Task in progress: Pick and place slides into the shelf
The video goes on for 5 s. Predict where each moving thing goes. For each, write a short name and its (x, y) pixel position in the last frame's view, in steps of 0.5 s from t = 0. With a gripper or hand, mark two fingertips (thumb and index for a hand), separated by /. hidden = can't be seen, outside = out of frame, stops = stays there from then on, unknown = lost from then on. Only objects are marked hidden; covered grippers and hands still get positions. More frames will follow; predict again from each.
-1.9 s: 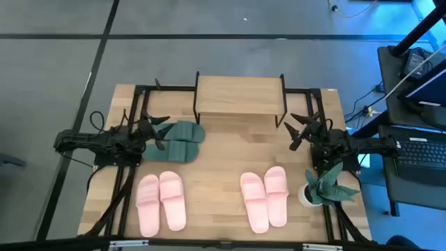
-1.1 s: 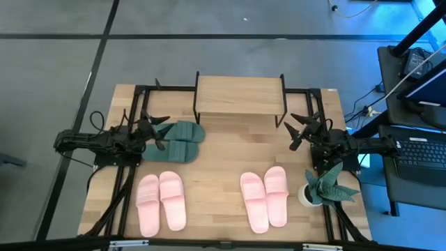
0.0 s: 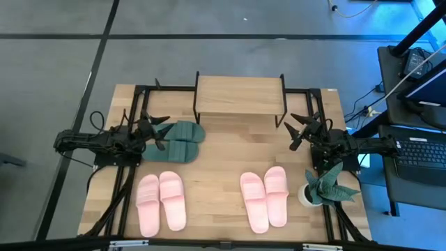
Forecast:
robot's right gripper: (285, 122)/(291, 114) (285, 122)/(291, 114) (285, 121)/(291, 114) (284, 122)/(291, 115) (285, 122)/(291, 114) (285, 122)/(291, 114) (285, 121)/(292, 113) (284, 120)/(289, 108) (254, 164)/(252, 151) (252, 198)/(252, 186) (257, 200)/(257, 189)

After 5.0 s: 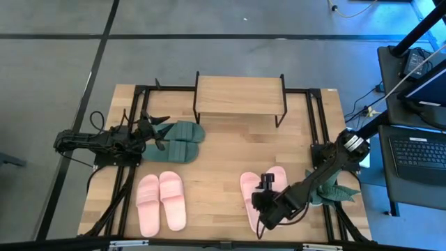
pink slide: (254, 202) (254, 200) (252, 195) (250, 137) (251, 94) (254, 92) (256, 95) (256, 94) (254, 93) stops
robot's right gripper: (257, 200)/(257, 189) (257, 193)/(257, 188) (255, 184)/(255, 184) (253, 124)/(253, 124) (258, 78)/(258, 78) (258, 82)/(258, 81) (260, 85)/(260, 85) (258, 86)/(260, 82) (255, 85)/(260, 75) (258, 84)/(264, 74) (259, 126)/(261, 114)

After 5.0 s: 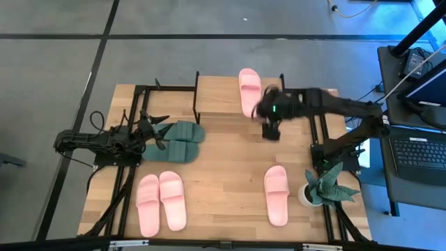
pink slide: (277, 196) (277, 196) (277, 196) (273, 190) (267, 181) (261, 171) (240, 114) (229, 93) (227, 88) stops
robot's right gripper: (259, 126)/(261, 114) (267, 173)/(269, 161) (275, 193)/(275, 184) (278, 192)/(279, 183) (279, 185)/(279, 183) (269, 162)/(269, 162) (239, 96)/(239, 96) (230, 76)/(230, 76) (224, 78)/(224, 78) (230, 75)/(230, 75) (232, 78)/(232, 78)

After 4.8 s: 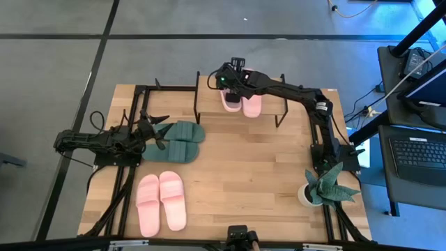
human hand: (250, 249)/(254, 242) (250, 247)/(254, 241) (249, 244)/(254, 240) (250, 244)/(254, 239) (251, 247)/(255, 240) (250, 248)/(255, 242) (252, 250)/(257, 244) (257, 250)/(261, 244) (260, 250)/(265, 244) (261, 250)/(266, 245) outside
robot's right gripper: (232, 76)/(232, 76) (231, 81)/(232, 79) (232, 83)/(232, 78) (232, 83)/(232, 76) (234, 84)/(235, 78) (234, 86)/(234, 81) (233, 90)/(233, 85) (236, 86)/(236, 81) (237, 86)/(237, 82) (240, 89)/(241, 84) (241, 87)/(241, 82)

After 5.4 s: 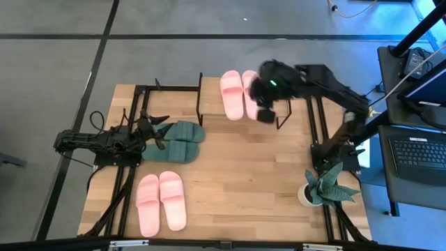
robot's left gripper: (170, 117)/(173, 123) (170, 117)/(173, 123) (170, 118)/(174, 124) (170, 118)/(174, 124) (170, 118)/(174, 124) (170, 118)/(174, 124) (170, 118)/(174, 124) (170, 118)/(174, 124) (170, 118)/(174, 124) (170, 118)/(174, 124) (170, 126)/(172, 135)
robot's right gripper: (252, 100)/(253, 94) (262, 138)/(263, 132) (251, 170)/(250, 165) (248, 157)/(248, 152) (247, 152)/(247, 146) (247, 144)/(247, 139) (247, 146)/(246, 141) (245, 139)/(245, 134) (243, 134)/(242, 129) (249, 132)/(249, 127) (252, 133)/(251, 128)

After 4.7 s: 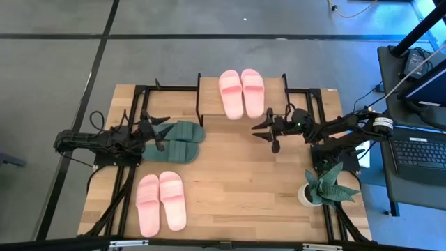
green slide: (171, 151) (171, 151) (171, 151) (171, 151) (171, 151) (171, 151) (171, 151) (171, 151) (171, 151) (181, 152) (199, 153)
robot's left gripper: (171, 120)/(174, 126) (171, 130)/(172, 138) (185, 141)/(185, 149) (201, 156)/(200, 165) (215, 165)/(214, 174) (216, 169)/(215, 177) (190, 161)/(191, 168) (174, 151)/(176, 159) (164, 146)/(166, 153) (178, 150)/(179, 157) (204, 147)/(204, 154)

